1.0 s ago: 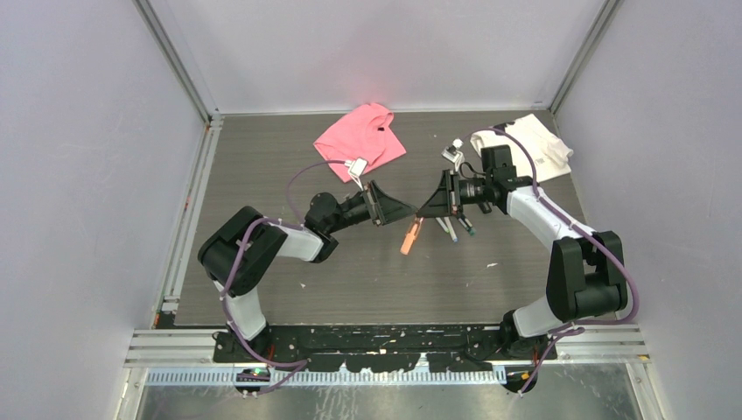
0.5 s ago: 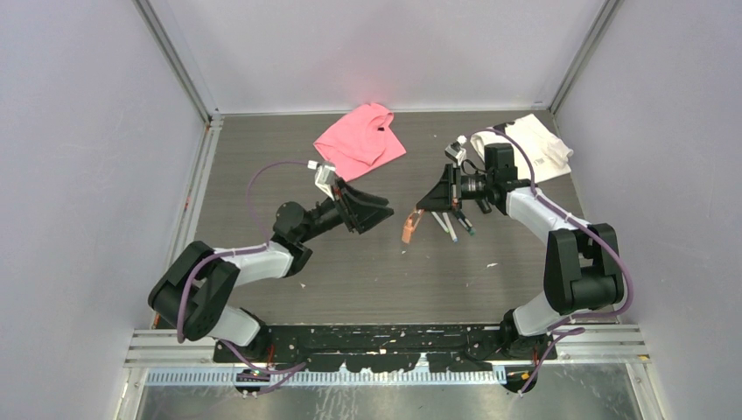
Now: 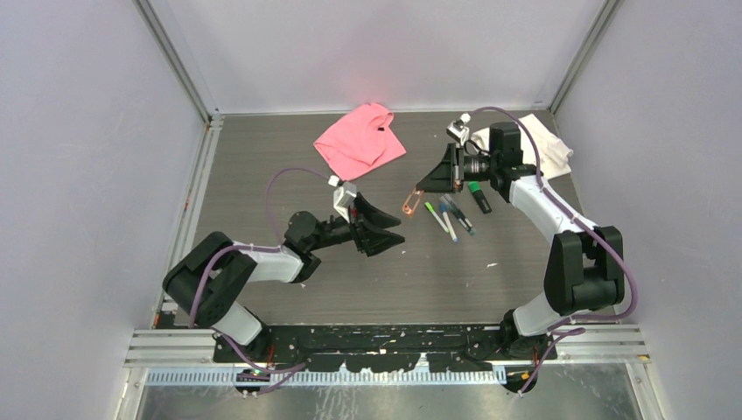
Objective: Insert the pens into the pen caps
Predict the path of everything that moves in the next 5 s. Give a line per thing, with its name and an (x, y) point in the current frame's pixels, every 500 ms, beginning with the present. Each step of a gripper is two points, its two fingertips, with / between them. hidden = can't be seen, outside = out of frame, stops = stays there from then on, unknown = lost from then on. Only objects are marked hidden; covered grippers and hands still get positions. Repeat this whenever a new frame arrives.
robot's left gripper: (401, 221)/(404, 236) (408, 222)/(411, 236) (410, 219)/(413, 231) (414, 218)/(415, 224) (416, 223)/(416, 226) (418, 224)/(417, 226) (416, 227)/(416, 228) (415, 228)/(415, 229) (416, 221)/(416, 223) (417, 213)/(417, 215) (417, 213)/(417, 216)
robot's right gripper: (417, 187)/(418, 188) (417, 187)/(418, 188) (415, 185)/(416, 186) (413, 187)/(413, 188) (418, 185)/(418, 185) (422, 195)/(423, 194) (419, 198)/(420, 197) (419, 199)/(420, 198) (420, 203)/(422, 200) (421, 198)/(427, 190) (423, 189)/(428, 181)

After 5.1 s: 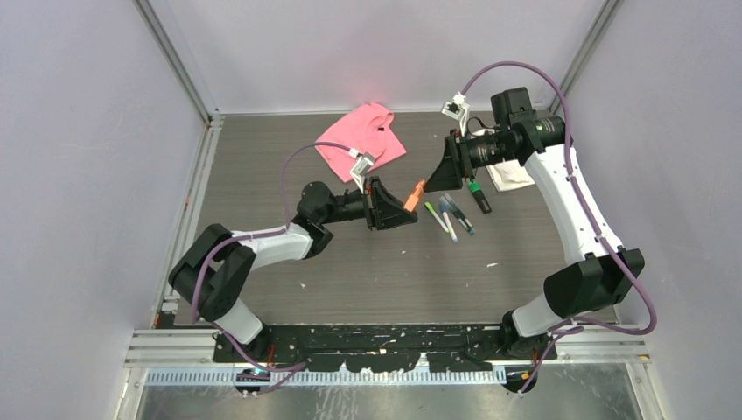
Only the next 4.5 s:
orange highlighter pen: (414, 196) (414, 199) (411, 208) (403, 214) (405, 201) (402, 214) (423, 221) (422, 227) stops
robot's left gripper: (417, 213)/(417, 216) (418, 216)/(418, 218) (416, 221)/(417, 223) (404, 225)/(404, 227) (405, 219)/(405, 220) (401, 226)/(403, 226) (421, 234)/(426, 230) (418, 239)/(430, 231) (398, 233)/(415, 231) (289, 127)/(321, 127)
robot's right gripper: (423, 189)/(428, 181) (419, 190)/(420, 188) (414, 199)/(415, 197) (411, 212)/(412, 210) (415, 221)/(419, 216) (445, 211)/(453, 208) (453, 204)/(461, 204) (457, 202)/(466, 202) (464, 199)/(477, 197) (522, 131)/(563, 127)

